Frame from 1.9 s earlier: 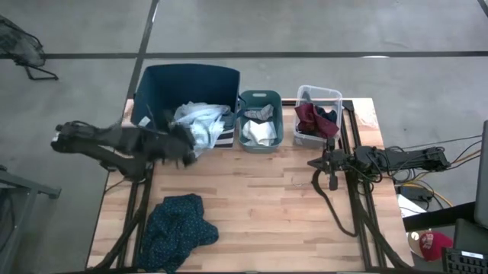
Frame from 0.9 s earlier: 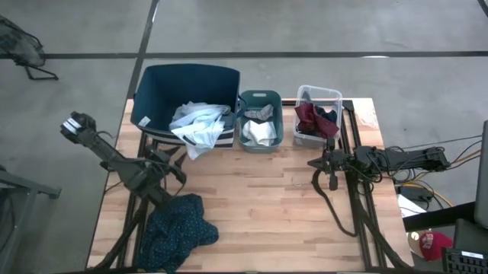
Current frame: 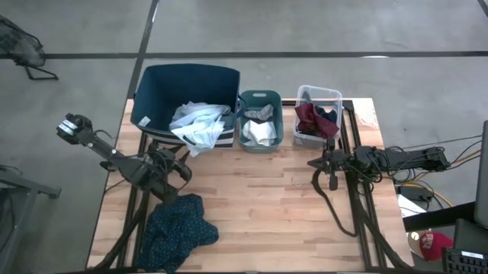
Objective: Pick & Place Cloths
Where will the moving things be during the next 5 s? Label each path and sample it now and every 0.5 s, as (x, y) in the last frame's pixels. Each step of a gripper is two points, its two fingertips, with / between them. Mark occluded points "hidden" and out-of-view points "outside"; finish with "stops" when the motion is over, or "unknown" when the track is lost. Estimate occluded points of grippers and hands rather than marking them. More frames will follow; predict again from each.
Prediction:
robot's left gripper: (184, 148)/(190, 153) (189, 143)/(195, 147) (205, 149)/(205, 149) (192, 120)/(193, 120) (177, 91)/(177, 91) (186, 98)/(189, 100) (187, 107)/(191, 110) (167, 102)/(172, 104) (179, 119)/(183, 122) (181, 136)/(184, 141) (192, 166)/(193, 171)

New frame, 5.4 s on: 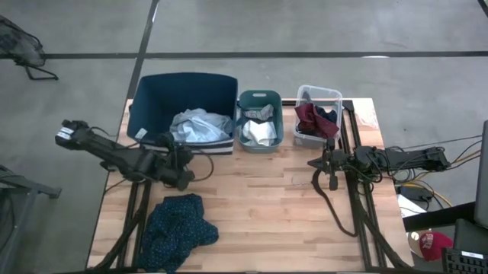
dark blue dotted shirt: (175, 232) (175, 232) (175, 232) (175, 232) (175, 232) (177, 232) (185, 225) (199, 209) (210, 175) (206, 123) (188, 84)
robot's left gripper: (193, 152)/(193, 152) (197, 137)/(198, 137) (198, 156)/(200, 159) (193, 194)/(195, 202) (182, 221)/(187, 239) (184, 221)/(187, 238) (204, 220)/(204, 224) (207, 206)/(208, 210) (206, 174)/(208, 178) (178, 102)/(182, 105) (145, 51)/(150, 52)

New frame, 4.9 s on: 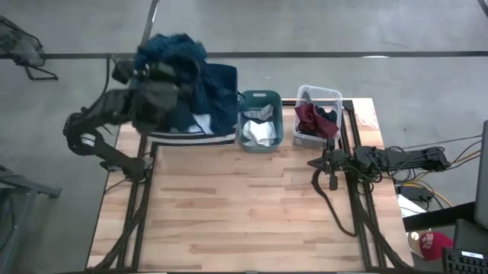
dark blue dotted shirt: (187, 82) (191, 91) (195, 99) (198, 108) (199, 113) (202, 117) (203, 115) stops
robot's left gripper: (154, 59)/(158, 61) (176, 62)/(180, 64) (188, 86)/(192, 89) (186, 93)/(198, 102) (205, 129)/(208, 134) (199, 151)/(199, 151) (202, 143)/(202, 143) (209, 149)/(209, 149) (195, 178)/(195, 178) (179, 184)/(179, 184) (182, 186)/(182, 186)

